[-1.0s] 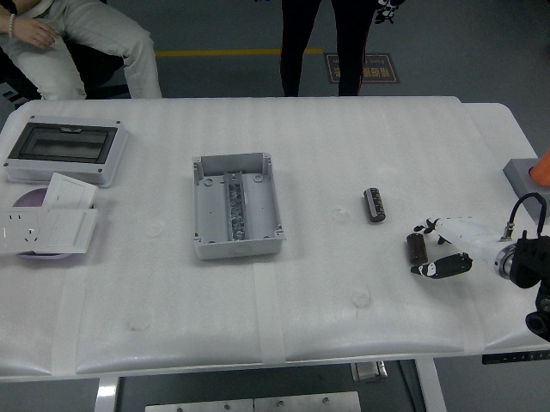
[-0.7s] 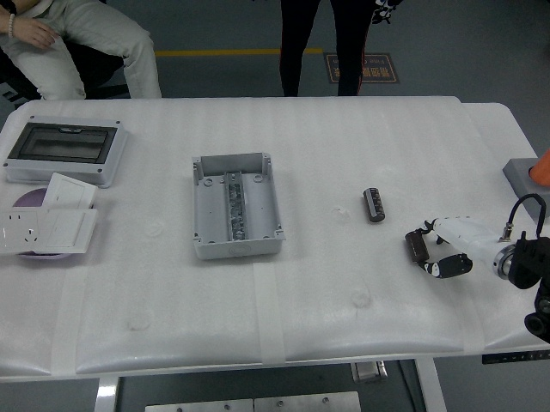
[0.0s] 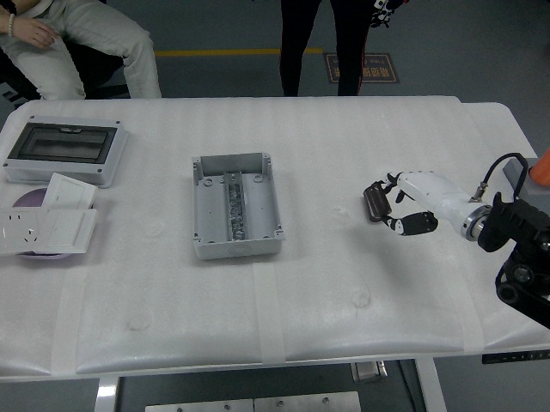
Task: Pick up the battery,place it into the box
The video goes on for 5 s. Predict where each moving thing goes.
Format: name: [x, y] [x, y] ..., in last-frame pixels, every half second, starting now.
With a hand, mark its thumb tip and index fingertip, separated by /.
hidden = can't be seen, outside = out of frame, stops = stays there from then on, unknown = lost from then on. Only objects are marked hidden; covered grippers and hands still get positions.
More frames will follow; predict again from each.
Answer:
dark brown cylindrical battery: [378, 200] [284, 177] [237, 199] [236, 226] [236, 221] stops
black striped cylindrical battery: [374, 205] [374, 205] hidden hidden [374, 205] [374, 205] [374, 205] [374, 205] [376, 203] [325, 178] [265, 193]
white five-fingered robot hand: [382, 218]/[376, 183] [290, 195]/[279, 160] [242, 219]/[231, 181] [242, 221]/[241, 167] [319, 204]/[329, 146] [361, 213]/[368, 161] [369, 224]/[376, 180] [369, 229]/[376, 189] [374, 221]/[376, 185] [323, 197]/[327, 159] [262, 214]/[265, 173]
gloved human hand on the right: [371, 14]/[371, 27] [376, 13]/[376, 27] [375, 15]/[376, 27] [378, 15]/[379, 27] [382, 15]/[382, 27] [384, 16]/[384, 32] stops

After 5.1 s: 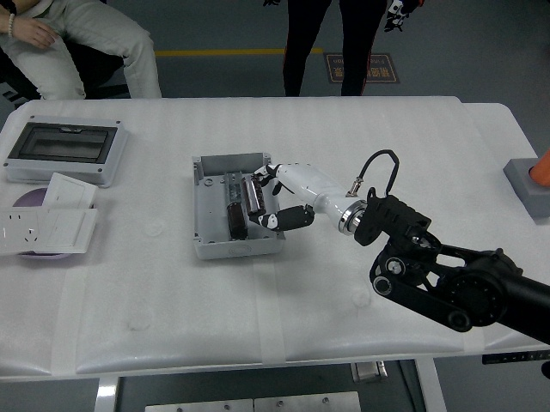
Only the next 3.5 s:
black striped cylindrical battery: [253, 196] [256, 205] [262, 220] [262, 220] [262, 220] [262, 220] hidden hidden
white five-fingered robot hand: [250, 217]/[253, 176] [256, 219]/[257, 176] [293, 194]/[298, 144] [379, 139]/[406, 102] [414, 130]/[446, 99] [451, 129]/[487, 102] [452, 129]/[486, 105] [462, 118]/[493, 100]
gloved human hand on the left: outside outside [292, 2]/[278, 9] [293, 11]/[268, 29] [285, 87]/[263, 113] [273, 204]/[260, 235] [278, 216]/[264, 236] [277, 215]/[270, 233]
gloved human hand on the right: [386, 16]/[385, 32] [387, 17]/[386, 31] [393, 20]/[391, 35] [410, 30]/[407, 46] outside outside outside outside
bare human hand with bracelet: [58, 34]/[54, 41] [58, 34]/[54, 41] [56, 35]/[53, 42] [45, 35]/[44, 44] outside outside outside outside

